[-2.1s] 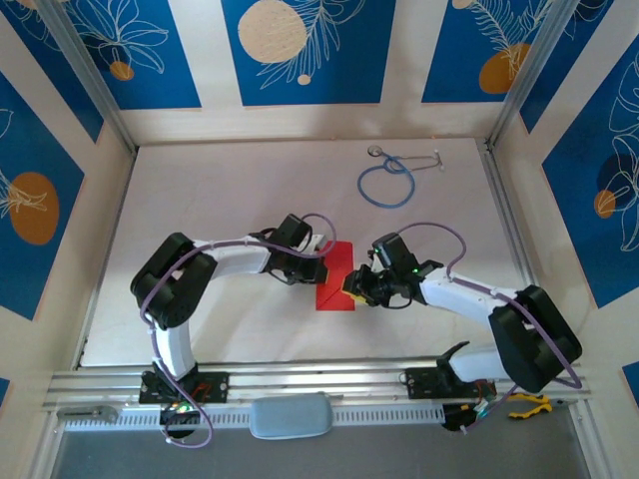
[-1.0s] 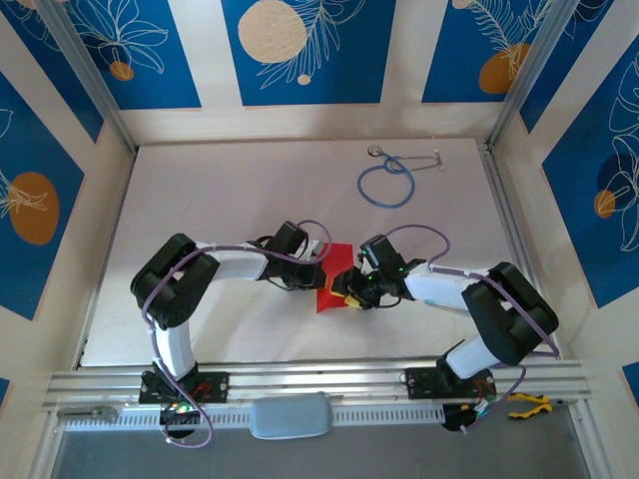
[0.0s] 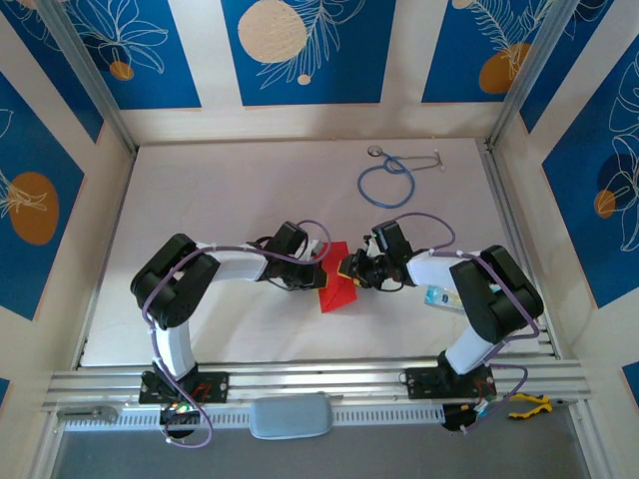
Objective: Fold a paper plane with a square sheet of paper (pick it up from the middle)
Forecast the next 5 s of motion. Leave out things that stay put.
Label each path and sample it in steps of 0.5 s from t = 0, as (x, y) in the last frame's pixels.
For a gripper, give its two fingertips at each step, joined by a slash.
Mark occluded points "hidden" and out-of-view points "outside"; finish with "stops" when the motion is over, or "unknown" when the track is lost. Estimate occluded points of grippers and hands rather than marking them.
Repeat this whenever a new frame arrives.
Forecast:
red paper sheet: (336, 275) (342, 266) (348, 256) (345, 256) (329, 269) (319, 272) (316, 272) (317, 274) stops
robot's left gripper: (325, 285)/(326, 285) (325, 280)/(328, 280) (288, 253)/(297, 252) (240, 258)/(254, 253) (220, 267)/(236, 260) (221, 268)/(240, 261) (256, 276)/(272, 270) (269, 272)/(284, 267) (279, 273)/(291, 268) (285, 275)/(296, 269) (291, 279)/(302, 273)
robot's right gripper: (341, 271)/(347, 276) (345, 274)/(346, 275) (347, 255)/(348, 255) (357, 250)/(357, 250) (319, 264)/(322, 263) (296, 278)/(313, 272) (335, 255)/(336, 256) (323, 246)/(323, 246) (326, 250)/(327, 251) (331, 255)/(333, 256) (333, 279)/(333, 279)

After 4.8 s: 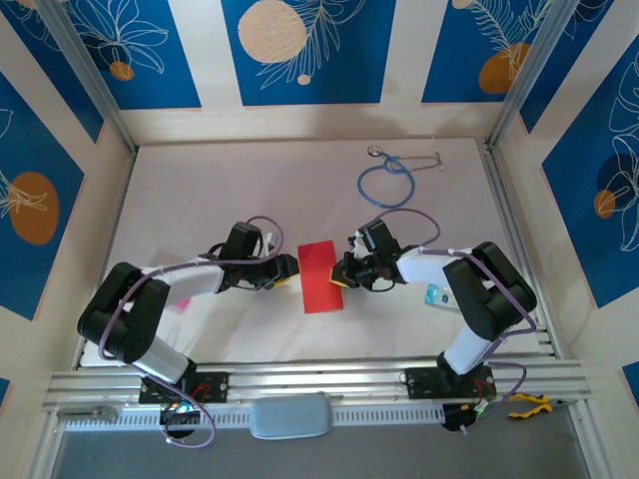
robot's left gripper: (289, 278)/(300, 272) (295, 282)/(305, 276) (301, 286)/(309, 282) (301, 288)/(309, 283) (300, 287)/(308, 283) (304, 284)/(309, 281) (305, 276)/(312, 272) (308, 275)/(308, 274) stops
robot's right gripper: (332, 278)/(333, 278) (334, 280)/(335, 280) (335, 280)/(335, 280) (335, 280)/(335, 280) (335, 280)/(335, 280) (335, 280)/(335, 280) (335, 280)/(335, 280) (336, 278)/(341, 281) (316, 288)/(329, 281) (300, 316)/(316, 289) (308, 309)/(316, 294)

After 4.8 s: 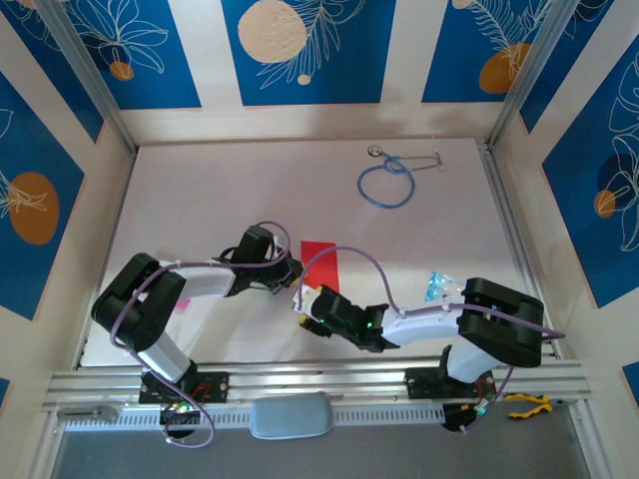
robot's left gripper: (305, 274)/(305, 274) (305, 274)/(305, 274) (305, 274)/(305, 274) (305, 274)/(305, 274) (303, 275)/(304, 274) (281, 265)/(291, 258) (293, 248)/(300, 244) (309, 252)/(313, 251) (308, 266)/(311, 265) stops
robot's right gripper: (307, 312)/(318, 293) (308, 305)/(315, 294) (311, 301)/(315, 295) (312, 300)/(316, 295) (314, 297)/(314, 297) (315, 295)/(315, 295) (313, 298)/(313, 298) (313, 299)/(313, 299) (315, 298)/(315, 298) (319, 292)/(319, 292) (324, 290)/(324, 290)

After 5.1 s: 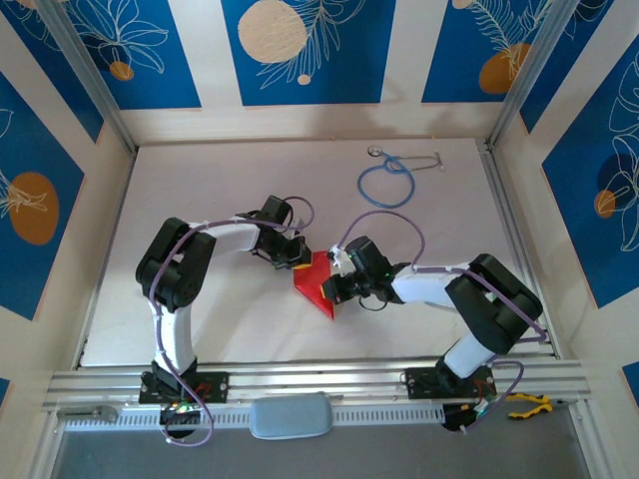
robot's left gripper: (308, 266)/(310, 265) (308, 265)/(310, 265) (308, 265)/(310, 265) (308, 265)/(310, 265) (308, 265)/(310, 265) (308, 265)/(310, 265) (308, 265)/(310, 265) (307, 265)/(311, 264) (299, 248)/(304, 246) (307, 283)/(307, 283) (314, 282)/(314, 282)

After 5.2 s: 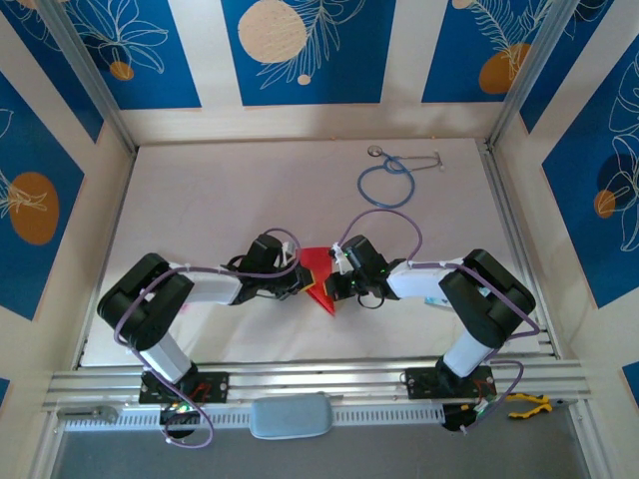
robot's right gripper: (329, 287)/(329, 287) (329, 287)/(329, 287) (329, 287)/(329, 287) (328, 287)/(330, 287) (336, 279)/(341, 279) (316, 297)/(316, 297) (316, 303)/(316, 303) (320, 306)/(320, 306) (320, 304)/(320, 304) (328, 309)/(328, 309) (340, 316)/(340, 316)

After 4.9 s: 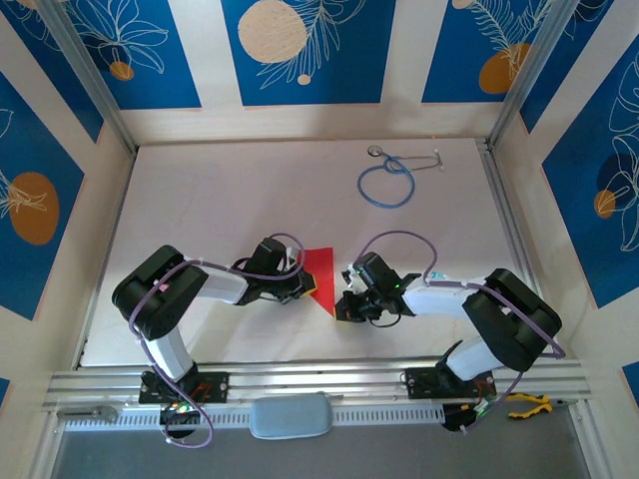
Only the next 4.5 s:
robot's left gripper: (316, 288)/(316, 288) (316, 286)/(316, 286) (316, 285)/(316, 285) (316, 283)/(316, 282) (323, 293)/(323, 293) (316, 288)/(317, 288) (302, 280)/(302, 280) (294, 272)/(295, 271) (308, 279)/(308, 279) (306, 282)/(307, 282)
robot's right gripper: (337, 315)/(337, 315) (330, 298)/(331, 298) (325, 297)/(325, 297) (329, 299)/(329, 299) (329, 299)/(329, 299) (329, 299)/(329, 299) (330, 298)/(330, 298) (330, 298)/(330, 298) (331, 299)/(331, 299) (318, 288)/(318, 288)

